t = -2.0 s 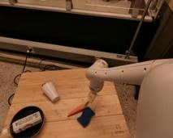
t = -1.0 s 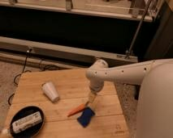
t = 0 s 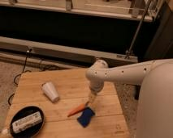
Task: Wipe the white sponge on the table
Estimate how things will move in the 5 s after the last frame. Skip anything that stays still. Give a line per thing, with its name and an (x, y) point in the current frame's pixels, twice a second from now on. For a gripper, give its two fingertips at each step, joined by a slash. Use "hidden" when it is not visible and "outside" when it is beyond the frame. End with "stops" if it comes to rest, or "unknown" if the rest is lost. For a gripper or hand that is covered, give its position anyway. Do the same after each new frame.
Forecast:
blue sponge: (86, 117) (86, 117) (86, 117) (86, 117) (86, 117) (86, 117) (86, 118) (85, 116) (85, 113) (84, 112) (81, 111)
orange carrot: (77, 110) (77, 110) (77, 110) (77, 110) (77, 110) (77, 110) (77, 110) (76, 109) (74, 107) (73, 107) (71, 105)
robot's right gripper: (90, 101)/(98, 86) (90, 109)/(91, 91) (92, 120)/(87, 100) (89, 127)/(80, 108) (89, 126)/(81, 108) (87, 123)/(81, 109) (86, 121)/(82, 109) (87, 118)/(82, 107) (86, 116)/(82, 105) (84, 114)/(80, 102) (81, 112)/(76, 101)

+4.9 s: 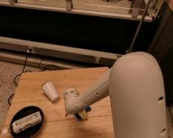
blue sponge: (82, 111) (77, 107) (78, 107) (78, 107) (75, 101) (73, 97) (74, 89) (81, 86) hidden hidden hidden
orange carrot: (72, 107) (68, 97) (63, 94) (59, 90) (58, 88) (60, 88) (62, 89) stops
robot's right gripper: (81, 112)/(77, 101) (79, 110)/(75, 99) (79, 110)/(75, 99) (78, 107)/(75, 96) (76, 104)/(72, 93) (73, 101)/(69, 91) (74, 92)/(69, 82) (82, 89)/(78, 79) (90, 87)/(87, 78) (96, 91)/(93, 81) (100, 97)/(97, 87)

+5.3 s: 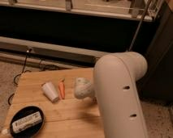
blue sponge: hidden hidden (94, 111) (88, 113) (82, 112) (78, 107) hidden hidden hidden hidden hidden
robot's right gripper: (103, 99)/(100, 89) (104, 106)/(100, 95) (100, 115)/(95, 104) (90, 117)/(84, 106) (82, 114)/(76, 104) (78, 108)/(72, 99) (76, 102)/(71, 93) (76, 94)/(71, 86) (82, 87)/(78, 78) (94, 88)/(91, 79) (100, 91)/(98, 82)

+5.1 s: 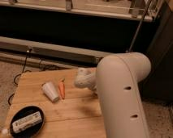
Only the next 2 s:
blue sponge: hidden hidden (107, 106) (102, 112) (94, 115)
robot's right gripper: (101, 93)/(98, 83) (105, 104)/(102, 93) (107, 111)/(104, 100) (101, 117)/(97, 106) (92, 119)/(87, 108)

